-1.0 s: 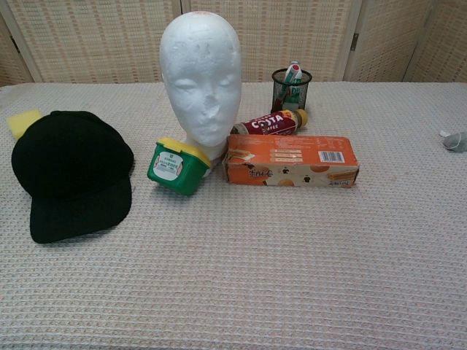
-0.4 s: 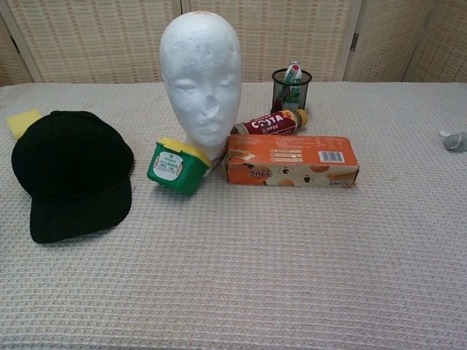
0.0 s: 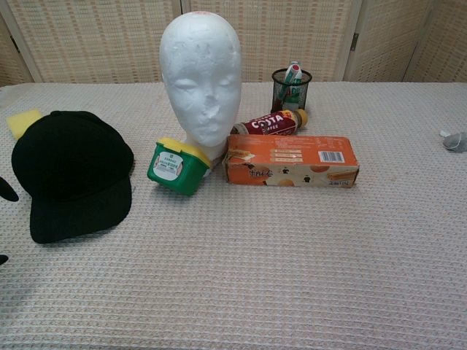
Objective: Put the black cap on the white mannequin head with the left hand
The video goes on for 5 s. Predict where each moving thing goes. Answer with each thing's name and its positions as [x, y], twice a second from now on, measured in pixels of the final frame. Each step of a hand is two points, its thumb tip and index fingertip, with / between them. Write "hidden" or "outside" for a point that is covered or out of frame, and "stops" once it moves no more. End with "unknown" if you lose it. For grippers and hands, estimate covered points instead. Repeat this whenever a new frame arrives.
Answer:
black baseball cap: [74, 174] [74, 174] [74, 174] [73, 174] [69, 167] [64, 139] [51, 87] [70, 25] [148, 9] [192, 22] [196, 42]
left robot hand: [7, 258]/[17, 199] [53, 257]/[60, 201] [86, 244]/[98, 207] [88, 233]/[100, 207] [69, 216]/[82, 190] [43, 181]/[51, 155] [15, 103]/[22, 79] [32, 22]/[40, 0] [129, 6]/[138, 0] [185, 34]/[191, 18] [193, 78]/[214, 22]

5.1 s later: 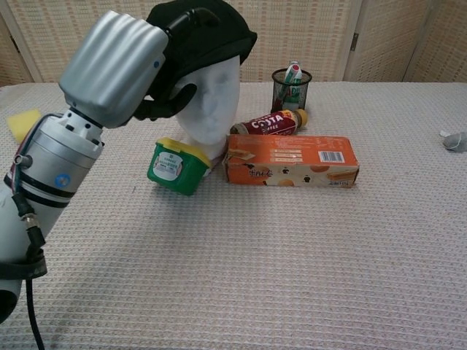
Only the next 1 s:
left robot hand: [193, 87]/[218, 21] [136, 96]/[117, 0] outside

